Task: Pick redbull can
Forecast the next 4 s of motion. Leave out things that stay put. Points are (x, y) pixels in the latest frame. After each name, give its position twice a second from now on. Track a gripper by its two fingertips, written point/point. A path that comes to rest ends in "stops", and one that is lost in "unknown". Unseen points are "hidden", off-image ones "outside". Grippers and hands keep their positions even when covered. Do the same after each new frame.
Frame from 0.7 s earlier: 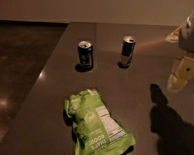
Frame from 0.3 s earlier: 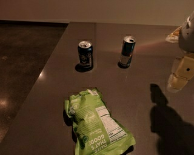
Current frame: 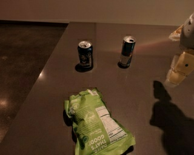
Red Bull can: (127, 52) (127, 52) (127, 52) (127, 52) (127, 52) (127, 52) (128, 51) (129, 48) (129, 42)
robot gripper: (169, 85)/(170, 38) (160, 70)/(170, 31) (150, 62)/(164, 30) (140, 59)/(155, 31) (129, 55)/(146, 31) (124, 53)/(137, 34) (123, 50)/(131, 38) (124, 45)/(129, 37) (125, 39)/(130, 31)

